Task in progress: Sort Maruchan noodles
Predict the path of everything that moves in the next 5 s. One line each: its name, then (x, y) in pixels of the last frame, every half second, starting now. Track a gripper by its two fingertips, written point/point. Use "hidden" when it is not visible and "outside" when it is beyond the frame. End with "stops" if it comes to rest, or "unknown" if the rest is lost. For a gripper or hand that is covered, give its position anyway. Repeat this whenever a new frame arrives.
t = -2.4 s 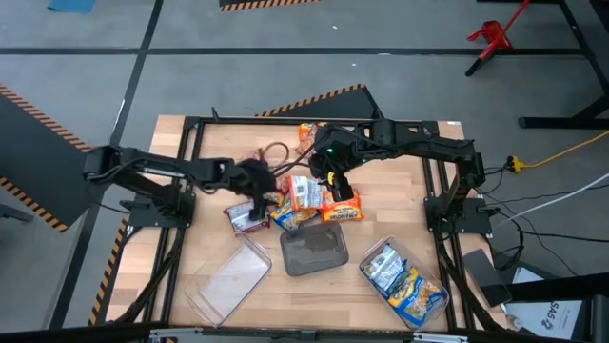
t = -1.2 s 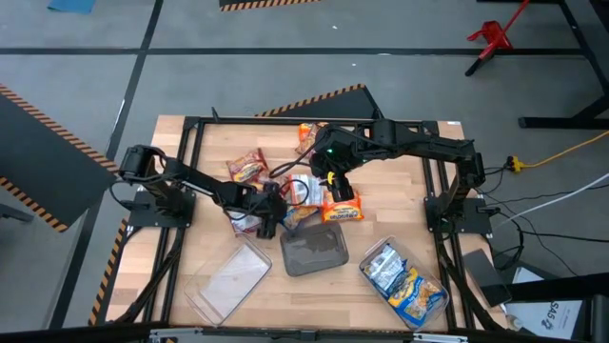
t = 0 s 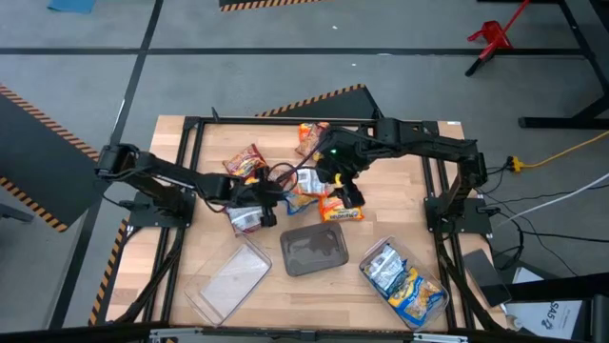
blue noodle packet: (299, 199) (299, 192) (299, 181) (300, 178) (302, 176) (303, 175) (304, 174) (310, 180) (370, 229) (391, 261) (399, 274)
robot's left gripper: (284, 195)/(284, 195) (286, 187)/(286, 187) (287, 171)/(287, 171) (290, 167)/(291, 167) (292, 165)/(292, 165) (295, 165)/(295, 165) (294, 165)/(295, 168) (285, 164)/(287, 170) (278, 158)/(281, 164) stops
robot's right gripper: (329, 198)/(323, 181) (326, 192)/(320, 174) (308, 192)/(306, 175) (305, 188)/(305, 170) (301, 186)/(303, 169) (302, 175)/(304, 161) (306, 170)/(306, 169) (318, 181)/(318, 181) (376, 227)/(376, 227) (402, 254)/(402, 254) (404, 264)/(404, 264)

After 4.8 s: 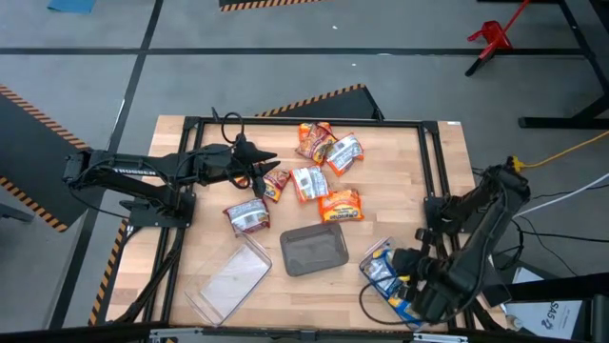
blue noodle packet: (397, 271) (403, 280) stops
robot's left gripper: (277, 156)/(280, 162) (277, 156)/(280, 162) (276, 156)/(279, 163) (276, 157)/(279, 163) (275, 158)/(278, 164) (276, 158)/(279, 164) (268, 161)/(270, 169) (264, 169)/(266, 179) (253, 162)/(256, 171) stops
robot's right gripper: (400, 259)/(400, 259) (404, 274)/(404, 272) (412, 317)/(414, 300) (401, 285)/(403, 278) (402, 289)/(402, 289) (395, 273)/(395, 273) (370, 225)/(379, 209) (333, 190)/(337, 169) (303, 193)/(303, 174) (302, 201)/(301, 183) (305, 210)/(301, 193)

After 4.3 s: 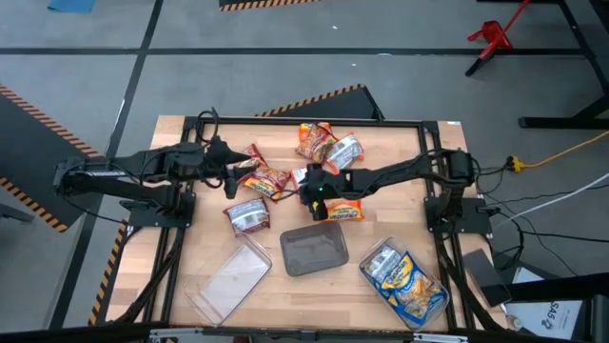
orange noodle packet: (310, 183) (311, 183) (311, 182) (311, 181) (301, 181) (278, 201) (250, 243) (229, 274) (226, 283) (233, 268) (235, 269)
robot's left gripper: (251, 158)/(255, 167) (250, 158)/(254, 167) (250, 157)/(254, 166) (249, 155)/(254, 165) (249, 156)/(254, 165) (250, 156)/(254, 166) (249, 157)/(253, 167) (240, 152)/(243, 161) (236, 150)/(240, 159) stops
robot's right gripper: (301, 202)/(299, 184) (304, 207)/(301, 190) (307, 200)/(305, 183) (308, 186)/(308, 181) (300, 175)/(300, 175) (281, 198)/(281, 198) (250, 241)/(250, 241) (223, 279)/(223, 279) (226, 280)/(226, 280) (230, 269)/(228, 260) (232, 253)/(230, 239)

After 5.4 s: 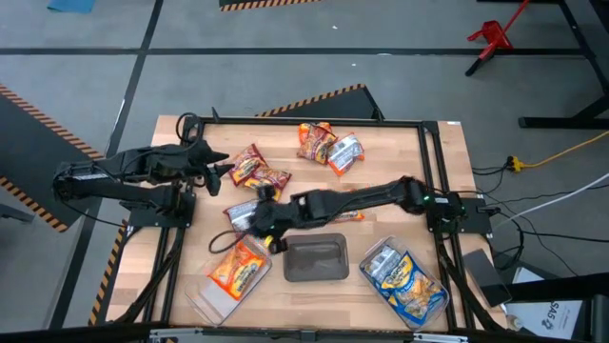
orange noodle packet: (340, 206) (340, 206) (340, 206) (340, 206) (340, 206) (339, 206) (338, 205) (332, 201) (296, 193) (255, 226) (249, 239)
robot's right gripper: (256, 224)/(254, 211) (318, 153)/(319, 141) (354, 169)/(358, 160) (354, 193)/(364, 184) (348, 191)/(366, 182) (342, 201)/(358, 195) (344, 201)/(352, 198) (336, 195)/(336, 195) (303, 178)/(303, 178) (253, 227)/(253, 227) (234, 255)/(234, 255)

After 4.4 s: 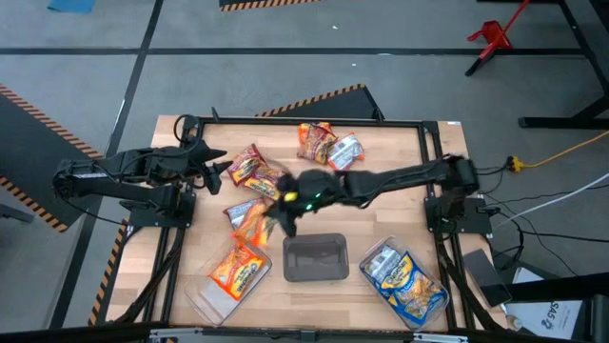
orange noodle packet: (256, 224) (250, 237) (244, 250) (240, 260) (241, 259) (242, 259) (242, 260) (237, 267) stops
robot's right gripper: (261, 216)/(262, 216) (236, 252)/(236, 252) (233, 256)/(233, 255) (235, 260)/(238, 253) (243, 255)/(244, 243) (252, 253)/(252, 246) (243, 263)/(243, 263) (236, 275)/(236, 275) (229, 280)/(229, 280) (231, 279)/(231, 279) (244, 247)/(245, 243)

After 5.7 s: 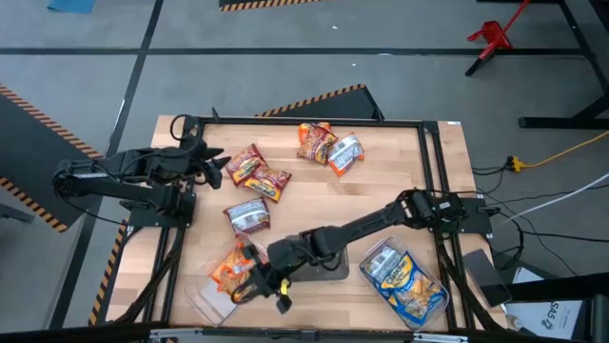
robot's left gripper: (224, 151)/(231, 157) (225, 152)/(232, 158) (227, 157)/(233, 164) (247, 202)/(247, 208) (255, 228)/(255, 228) (252, 242)/(252, 242) (249, 263)/(249, 263) (241, 258)/(241, 258) (225, 261)/(225, 261) (235, 248)/(235, 248) (239, 241)/(239, 241)
robot's right gripper: (240, 296)/(238, 292) (232, 266)/(231, 262) (240, 234)/(240, 230) (302, 202)/(301, 198) (334, 169)/(334, 165) (338, 167)/(338, 163) (338, 168)/(338, 164) (338, 169)/(338, 165) (337, 172)/(337, 168) (337, 172)/(337, 168) (316, 155)/(317, 149)

